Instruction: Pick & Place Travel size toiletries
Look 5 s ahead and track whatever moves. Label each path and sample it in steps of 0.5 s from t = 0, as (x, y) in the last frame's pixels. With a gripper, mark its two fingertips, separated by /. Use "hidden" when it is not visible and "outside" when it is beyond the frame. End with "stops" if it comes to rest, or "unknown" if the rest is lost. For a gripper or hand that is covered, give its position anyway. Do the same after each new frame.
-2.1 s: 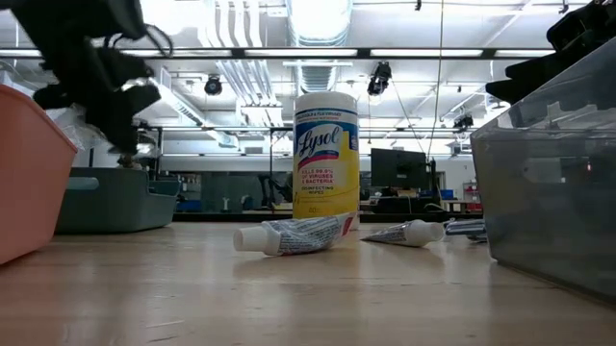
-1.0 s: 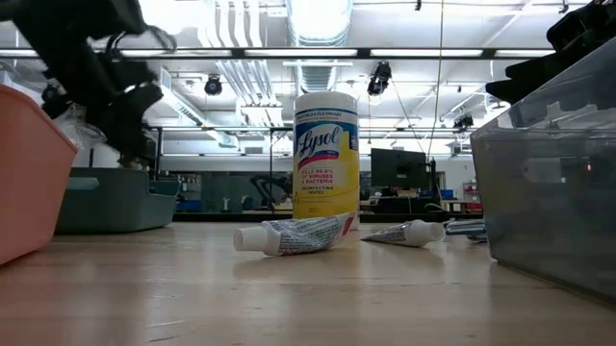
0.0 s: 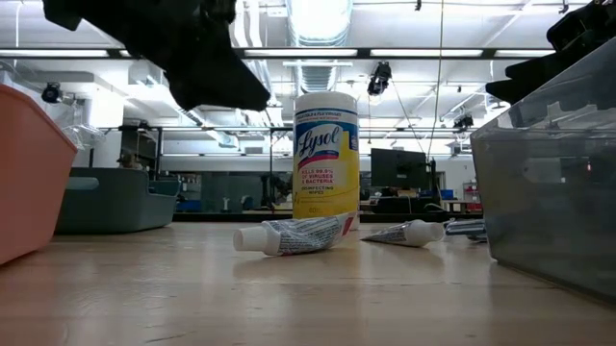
large white toothpaste tube: (295, 235) (295, 235) (295, 235) (290, 236) (285, 233) (296, 211) (341, 157) (393, 89) (435, 35) hidden hidden
robot's left gripper: (275, 85)/(280, 76) (333, 111)/(341, 104) (350, 141)/(361, 137) (353, 184)/(365, 185) (338, 194)/(344, 195) (345, 187)/(345, 187) (399, 115)/(400, 115) (438, 46)/(439, 46) outside outside outside

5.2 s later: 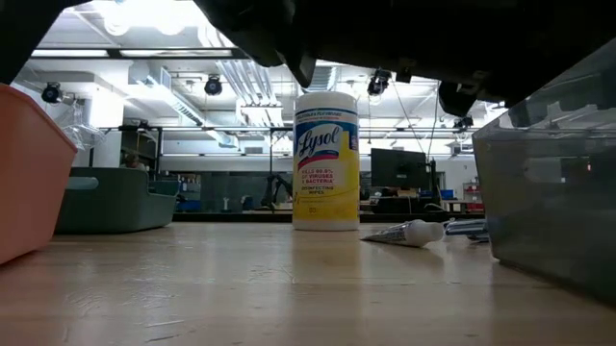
robot's left gripper: outside (590, 6)/outside (507, 36)/(523, 27) (408, 55)/(417, 46) (385, 98)/(392, 93) (380, 137)/(384, 138) (388, 129)/(390, 131) (392, 128)/(392, 130) (420, 157)/(421, 161) (424, 139)/(426, 141) (414, 150)/(415, 153)

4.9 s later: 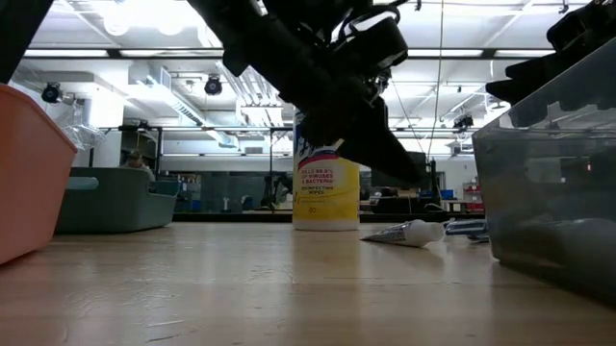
small white toothpaste tube: (406, 234) (406, 234) (407, 233) (411, 231) (418, 217) (421, 147) (436, 74) (486, 36) (534, 50) hidden hidden
robot's left gripper: (419, 145)/(420, 147) (409, 158)/(408, 162) (406, 195)/(401, 206) (410, 212)/(411, 214) (413, 214)/(413, 215) (422, 161)/(422, 160) (424, 71)/(425, 67) outside (585, 24)/(596, 17) (594, 52)/(607, 48) (565, 74)/(593, 68)

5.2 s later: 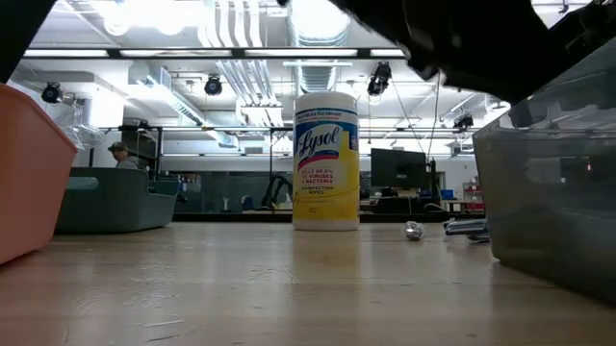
robot's left gripper: (542, 63)/(568, 54) (445, 63)/(454, 57) (416, 58)/(425, 52) (392, 80)/(405, 78) (375, 117)/(386, 116) (373, 138)/(385, 136) (377, 164)/(390, 163) (395, 174)/(410, 174) (406, 192)/(421, 193) (394, 200)/(412, 204) (400, 199)/(407, 201)

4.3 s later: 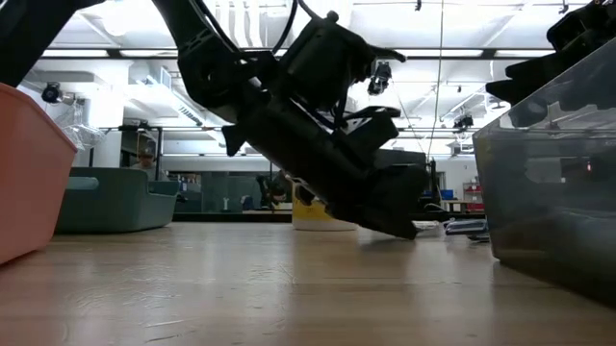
slim plastic-wrapped toiletry: (420, 229) (419, 229) (405, 202) (323, 132) (223, 99) (182, 105) (147, 124) (87, 160) hidden hidden hidden
robot's left gripper: (397, 201)/(414, 204) (395, 199)/(410, 203) (401, 190)/(406, 191) (330, 101)/(334, 100) (223, 80)/(228, 78) (183, 81)/(186, 80) (145, 99)/(146, 99) (108, 122)/(116, 120) (138, 108)/(149, 101) (215, 60)/(221, 48) (250, 27)/(246, 12)

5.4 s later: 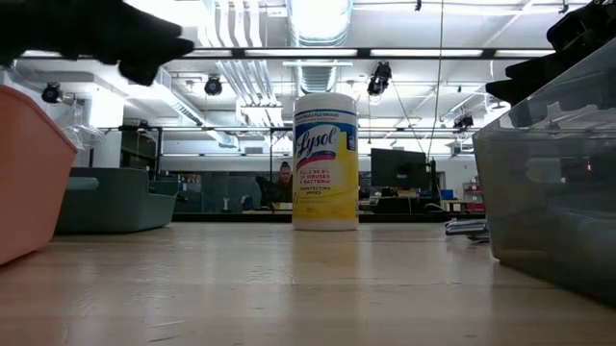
gray travel razor: (466, 226) (466, 226) (466, 226) (466, 226) (466, 226) (466, 226) (466, 226) (466, 226) (467, 224) (470, 183) (475, 141)
robot's left gripper: (210, 30)/(202, 15) (173, 26)/(160, 12) (162, 25)/(148, 13) (164, 45)/(150, 35) (167, 84)/(157, 77) stops
robot's right gripper: (505, 75)/(488, 87) (505, 74)/(488, 87) (505, 74)/(488, 87) (505, 67)/(488, 83) (491, 84)/(481, 97) (479, 144)/(472, 145) (479, 196)/(475, 192) (481, 223)/(476, 217) (481, 222)/(479, 221) (473, 191)/(472, 191) (486, 147)/(485, 147)

